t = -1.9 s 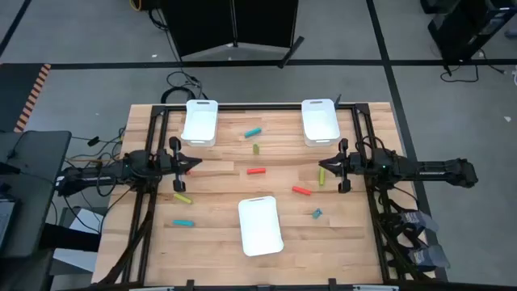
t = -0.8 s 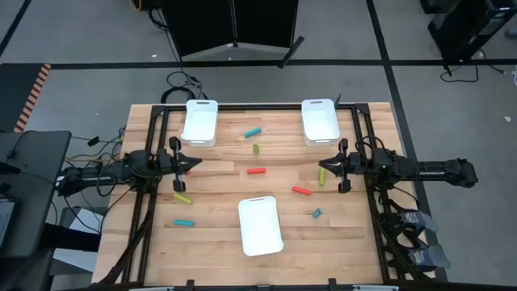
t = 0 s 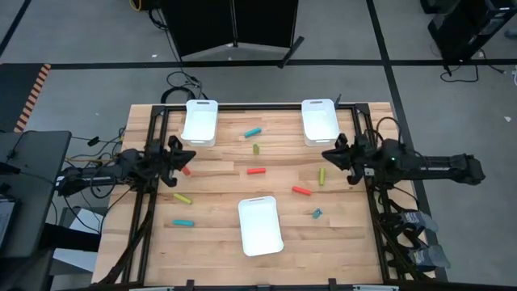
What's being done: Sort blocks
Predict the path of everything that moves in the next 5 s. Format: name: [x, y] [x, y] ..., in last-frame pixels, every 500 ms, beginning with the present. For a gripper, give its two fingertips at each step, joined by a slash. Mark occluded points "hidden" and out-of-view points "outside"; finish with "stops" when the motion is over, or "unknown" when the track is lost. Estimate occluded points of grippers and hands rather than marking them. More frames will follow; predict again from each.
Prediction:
robot's left gripper: [196, 153]/[196, 154] [199, 154]/[199, 155] [211, 152]/[211, 152] [225, 146]/[226, 147] [226, 138]/[227, 141] [226, 141]/[227, 144] stops
robot's right gripper: [322, 155]/[321, 153] [305, 179]/[304, 177] [291, 188]/[291, 186] [293, 193]/[293, 190] [296, 194]/[297, 186] [297, 195]/[299, 184] [298, 194]/[300, 185] [298, 186]/[299, 183] [306, 138]/[308, 135] [314, 118]/[317, 116] [310, 113]/[321, 108]

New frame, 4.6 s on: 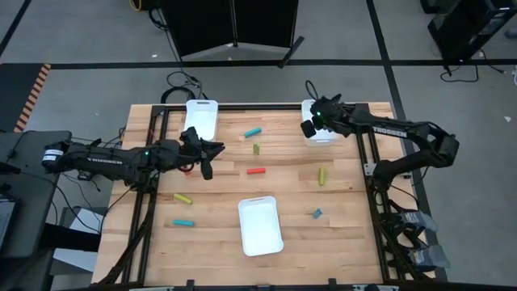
teal cylindrical block: [183, 223] [183, 223] [183, 223] [183, 223] hidden hidden hidden hidden hidden [215, 158] [211, 149]
robot's left gripper: [223, 144]/[225, 147] [223, 144]/[225, 147] [225, 156]/[227, 160] [204, 198]/[205, 205] [186, 221]/[187, 229] [185, 219]/[186, 227] [185, 222]/[186, 229] [187, 223]/[187, 228] [201, 220]/[201, 226] [220, 167]/[222, 172] [204, 114]/[208, 117]
robot's right gripper: [315, 118]/[318, 117] [307, 111]/[319, 104] [293, 123]/[300, 112] [290, 127]/[296, 116] [289, 126]/[296, 115] [289, 125]/[295, 114] [289, 125]/[295, 115] [289, 125]/[295, 115] [289, 125]/[295, 115] [288, 126]/[294, 116] [287, 131]/[292, 121]

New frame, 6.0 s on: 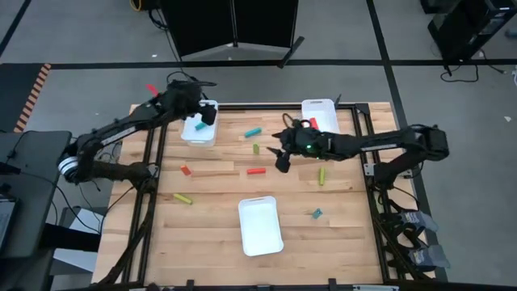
yellow-green cylindrical block: [256, 149] [256, 149] [256, 149] [256, 149] [259, 147] [263, 190] [261, 211] [257, 223] [254, 236] stops
robot's left gripper: [201, 99]/[214, 106] [199, 102]/[210, 110] [201, 105]/[212, 114] [200, 107]/[211, 116] [200, 108]/[211, 117] [200, 108]/[211, 117] [201, 110]/[212, 118] [201, 118]/[211, 128] [186, 138]/[197, 148] [182, 158]/[190, 170] [182, 161]/[189, 174]
robot's right gripper: [267, 148]/[272, 136] [257, 151]/[261, 139] [253, 152]/[257, 142] [253, 148]/[254, 146] [253, 147]/[254, 144] [262, 196]/[261, 192] [258, 222]/[253, 212] [262, 189]/[259, 174] [289, 153]/[292, 141] [293, 149]/[296, 137] [293, 149]/[296, 138]

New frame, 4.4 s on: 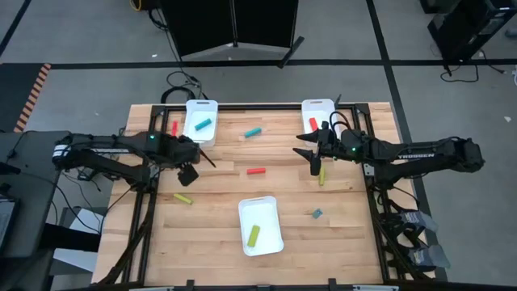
red cylindrical block: hidden hidden hidden hidden hidden hidden [258, 124] [300, 106] [311, 116] [311, 128] [311, 135]
robot's left gripper: [181, 156]/[189, 168] [181, 162]/[188, 174] [181, 164]/[188, 176] [184, 165]/[188, 171] [186, 170]/[188, 172] [201, 159]/[203, 161] [257, 123]/[259, 125] [297, 105]/[299, 107] [310, 109]/[314, 111] [306, 98]/[310, 103] [247, 104]/[250, 108]
robot's right gripper: [293, 149]/[296, 137] [293, 149]/[296, 138] [293, 149]/[296, 138] [293, 149]/[296, 138] [293, 149]/[296, 138] [293, 147]/[296, 136] [305, 134]/[307, 121] [309, 135]/[311, 121] [311, 136]/[313, 121] [308, 139]/[309, 125] [282, 131]/[286, 120]

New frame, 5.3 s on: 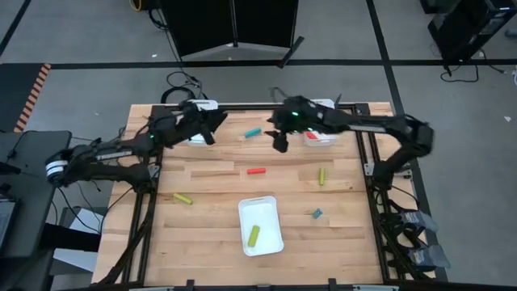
robot's left gripper: [224, 110]/[227, 114] [215, 113]/[218, 117] stops
robot's right gripper: [265, 133]/[267, 122] [253, 134]/[252, 124] [257, 138]/[255, 128] [260, 132]/[259, 122] [272, 128]/[272, 120] [297, 153]/[299, 143] [311, 192]/[314, 178] [318, 213]/[322, 200] [316, 218]/[322, 207] [315, 217]/[321, 208] [317, 215]/[318, 212]

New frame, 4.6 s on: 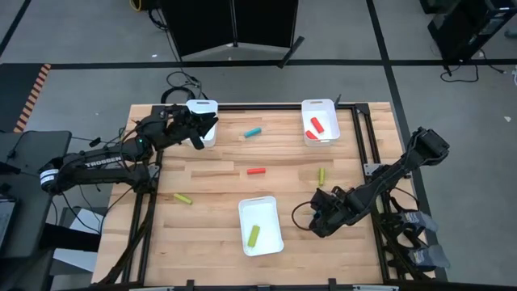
teal cylindrical block: hidden hidden [292, 178] [252, 152] [211, 127] hidden hidden hidden [198, 136] stops
robot's left gripper: [215, 113]/[218, 118] [215, 113]/[218, 118] [214, 110]/[216, 115] [211, 110]/[210, 116] [203, 111]/[201, 117] [203, 112]/[201, 118] [211, 118]/[210, 123] [217, 143]/[220, 149] [191, 174]/[193, 182] [188, 188]/[188, 196] [184, 195]/[185, 203]
robot's right gripper: [315, 217]/[320, 208] [317, 215]/[318, 212] [292, 180]/[293, 177] [238, 136]/[239, 134] [204, 122]/[206, 120] [199, 119]/[204, 112] [233, 117]/[237, 111] [283, 134]/[286, 126] [288, 144]/[290, 135] stops

